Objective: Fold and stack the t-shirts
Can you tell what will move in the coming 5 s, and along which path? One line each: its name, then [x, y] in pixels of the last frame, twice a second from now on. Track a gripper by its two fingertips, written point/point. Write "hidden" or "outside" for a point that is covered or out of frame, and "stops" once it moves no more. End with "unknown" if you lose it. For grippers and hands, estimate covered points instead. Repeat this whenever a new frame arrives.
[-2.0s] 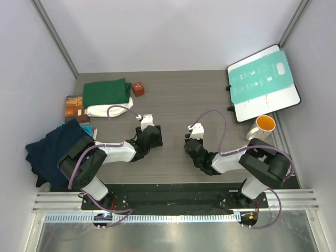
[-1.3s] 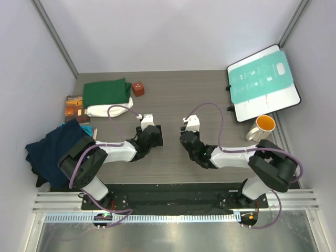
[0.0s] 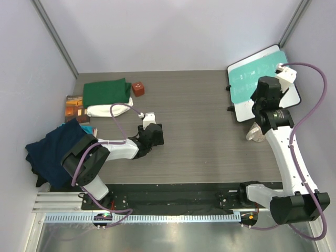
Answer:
robot's left gripper: [150, 137]/[161, 136] [150, 137]/[161, 136] [150, 136]/[161, 136] [153, 134]/[164, 134] [156, 132]/[166, 133] [157, 131]/[167, 132] stops
robot's right gripper: [261, 92]/[270, 97] [276, 105]/[284, 112] [275, 109]/[284, 120] [277, 110]/[286, 124] [274, 108]/[280, 121] [267, 100]/[272, 111] [264, 97]/[268, 107] [265, 99]/[267, 106] [263, 99]/[265, 105] [260, 99]/[263, 106] [255, 99]/[259, 106]

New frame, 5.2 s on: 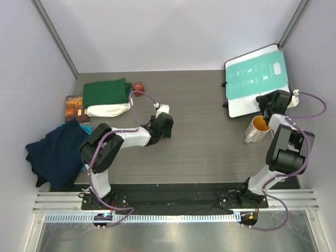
whiteboard with red writing: [257, 81] [255, 80] [251, 79] [241, 75] [210, 74] [207, 84] [206, 88] stops
teal folding board: [257, 76] [255, 75] [251, 73] [241, 71] [222, 76] [239, 93] [250, 102] [253, 104] stops
robot's left gripper: [159, 130]/[168, 131] [159, 130]/[168, 131] [159, 130]/[168, 131] [159, 130]/[168, 131] [159, 130]/[168, 131] [159, 130]/[168, 131] [159, 130]/[168, 131] [159, 130]/[168, 131] [158, 131]/[167, 131] [155, 125]/[168, 126] [171, 99]/[184, 98]
robot's right gripper: [254, 99]/[258, 107] [250, 99]/[254, 107] [247, 98]/[252, 107] [237, 94]/[244, 103] [184, 104]/[185, 104] [184, 126]/[184, 126] [181, 128]/[181, 128] [180, 134]/[183, 134] [189, 129]/[194, 128] [203, 128]/[212, 128] [205, 131]/[214, 131]

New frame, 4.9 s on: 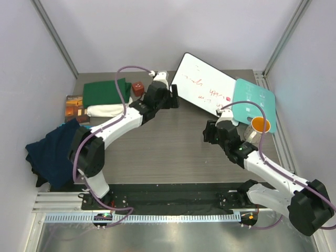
whiteboard with red writing: [207, 89] [207, 89] [209, 88] [213, 88] [217, 87] [219, 91] stops
robot's left gripper: [166, 100]/[180, 100] [178, 102]/[190, 102] [182, 98]/[193, 97] [188, 95]/[194, 94] [192, 96]/[192, 96] [178, 97]/[186, 95] [189, 81]/[197, 80] [179, 93]/[189, 91] [178, 94]/[188, 92] [183, 90]/[192, 89] [189, 89]/[195, 87]
robot's right gripper: [204, 132]/[213, 132] [207, 133]/[216, 132] [207, 137]/[216, 137] [206, 138]/[215, 138] [206, 140]/[214, 140] stops

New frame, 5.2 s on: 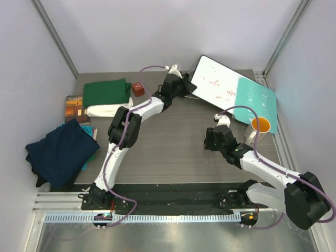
whiteboard with red writing: [222, 90] [220, 86] [208, 80] [189, 73] [172, 68] [162, 68] [155, 70] [157, 72] [170, 78] [189, 83] [196, 84]
robot's left gripper: [193, 87]/[195, 87] [192, 87]/[193, 87] [183, 77]/[184, 77] [162, 68]/[164, 68] [147, 61]/[148, 61] [136, 60]/[137, 60] [132, 67]/[133, 66] [132, 72]/[133, 71] [132, 74]/[134, 73] [130, 89]/[136, 87] [130, 88]/[136, 85]
robot's right gripper: [205, 141]/[213, 141] [204, 142]/[212, 142] [204, 141]/[212, 141] [203, 141]/[211, 141] [202, 141]/[210, 141] [201, 140]/[208, 140] [200, 124]/[208, 125] [200, 120]/[208, 121] [215, 114]/[222, 116] stops

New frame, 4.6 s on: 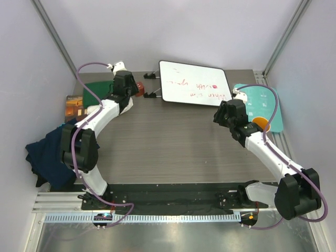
green t-shirt: [107, 93] [107, 93] [107, 93] [107, 93] [107, 93] [107, 93] [107, 93] [107, 93] [107, 93] [109, 87] [123, 90]
robot's left gripper: [130, 88]/[136, 86] [128, 88]/[134, 86] [107, 118]/[116, 113] [92, 124]/[103, 118] [91, 123]/[101, 117] [117, 101]/[124, 97] [120, 102]/[126, 98] [121, 97]/[128, 93] [124, 98]/[124, 98] [116, 79]/[116, 79] [109, 47]/[109, 47]
robot's right gripper: [215, 115]/[223, 117] [215, 115]/[222, 117] [191, 135]/[196, 135] [174, 149]/[178, 148] [175, 156]/[179, 156] [175, 158]/[180, 157] [177, 159]/[182, 158] [177, 159]/[182, 158] [178, 159]/[183, 158] [178, 159]/[184, 158] [185, 151]/[190, 150]

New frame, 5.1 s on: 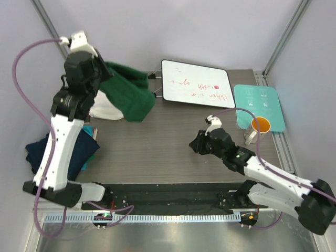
green t-shirt: [126, 90] [143, 127] [163, 142] [183, 121] [165, 142] [161, 146] [161, 146] [161, 145] [160, 145] [160, 144] [164, 141]
robot's left gripper: [109, 64]/[109, 64] [151, 129]/[151, 129] [188, 130]/[188, 130] [169, 103]/[169, 103] [143, 142]/[143, 142] [145, 130]/[145, 130] [147, 127]/[147, 127] [146, 128]/[146, 128] [141, 127]/[141, 127] [138, 129]/[138, 129] [132, 129]/[132, 129]
robot's right gripper: [190, 144]/[193, 144] [193, 119]/[193, 119] [208, 125]/[208, 125] [206, 133]/[206, 133] [199, 139]/[199, 139] [183, 145]/[187, 145] [166, 165]/[172, 164] [153, 169]/[159, 168] [145, 170]/[153, 168] [143, 167]/[143, 167] [158, 152]/[158, 152]

